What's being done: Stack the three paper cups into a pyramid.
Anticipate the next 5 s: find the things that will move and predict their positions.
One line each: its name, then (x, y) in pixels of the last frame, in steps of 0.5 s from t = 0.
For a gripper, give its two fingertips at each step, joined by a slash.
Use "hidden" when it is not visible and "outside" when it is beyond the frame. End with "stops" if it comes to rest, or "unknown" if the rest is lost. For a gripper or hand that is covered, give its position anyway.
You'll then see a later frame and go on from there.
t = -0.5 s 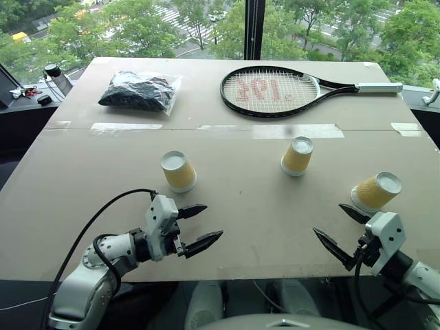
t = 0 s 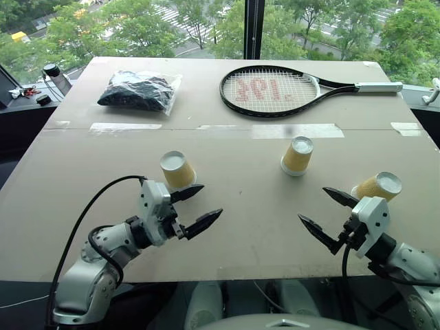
yellow paper cup: (179, 172) (182, 172) (184, 172) (197, 172) (221, 171) (237, 171) stops
yellow paper cup: (298, 157) (298, 157) (298, 157) (298, 157) (298, 157) (298, 157) (298, 157) (298, 157) (297, 156) (295, 158) (282, 176)
left gripper: (205, 186)/(223, 209) (194, 174)/(212, 191) (184, 163)/(200, 173) (193, 158)/(208, 167) (222, 157)/(232, 170) (240, 156)/(248, 172) (243, 155)/(253, 174) (227, 158)/(240, 181) (201, 169)/(214, 193) (200, 176)/(211, 202) (194, 182)/(205, 207)
right gripper: (322, 188)/(298, 214) (316, 192)/(294, 225) (309, 196)/(290, 235) (308, 198)/(289, 238) (313, 200)/(290, 236) (318, 199)/(294, 233) (323, 195)/(297, 227) (326, 178)/(298, 203) (318, 145)/(290, 157) (307, 144)/(285, 152) (292, 159)/(273, 173)

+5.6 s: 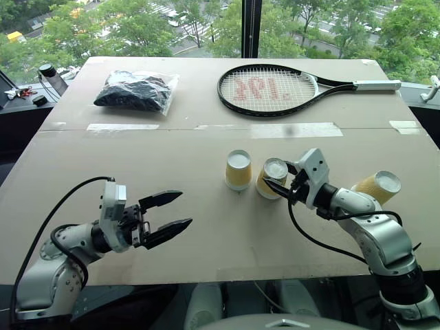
yellow paper cup: (376, 192) (376, 192) hidden hidden (376, 192) (379, 191) (320, 152) (272, 144) (259, 148) stops
left gripper: (183, 192)/(192, 219) (182, 192)/(192, 219) (186, 191)/(195, 220) (192, 189)/(199, 221) (210, 192)/(209, 228) (208, 197)/(207, 233) (206, 197)/(206, 231) (191, 199)/(195, 234) (166, 190)/(174, 222) (162, 185)/(172, 217) (173, 183)/(183, 211)
right gripper: (280, 161)/(263, 178) (274, 161)/(258, 180) (291, 151)/(271, 173) (323, 135)/(294, 162) (397, 164)/(359, 175) (395, 176)/(368, 179) (334, 130)/(308, 148) (278, 119)/(258, 144) (263, 124)/(245, 150) (272, 121)/(253, 153) (313, 147)/(292, 177)

